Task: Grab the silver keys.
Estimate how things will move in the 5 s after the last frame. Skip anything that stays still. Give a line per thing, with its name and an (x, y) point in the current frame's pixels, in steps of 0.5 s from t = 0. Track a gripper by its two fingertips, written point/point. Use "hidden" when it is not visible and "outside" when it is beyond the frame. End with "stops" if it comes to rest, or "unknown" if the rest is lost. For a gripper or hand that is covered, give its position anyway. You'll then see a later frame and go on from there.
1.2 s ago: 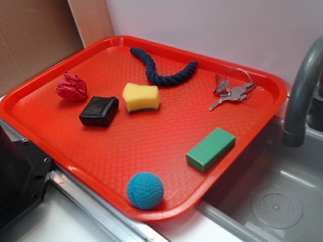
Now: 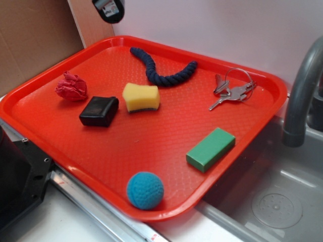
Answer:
silver keys on ring: (234, 90) (234, 90) (234, 90) (234, 90) (234, 90) (234, 90) (234, 90) (222, 87) (182, 58) (122, 4) (117, 3)
robot's right gripper: outside/(125, 15) outside/(126, 16) (191, 45)/(191, 72) (216, 44)/(216, 74) (231, 62)/(230, 91) (237, 66)/(237, 94) (239, 75)/(239, 94) (239, 86)/(239, 94) (191, 48)/(192, 52) outside outside

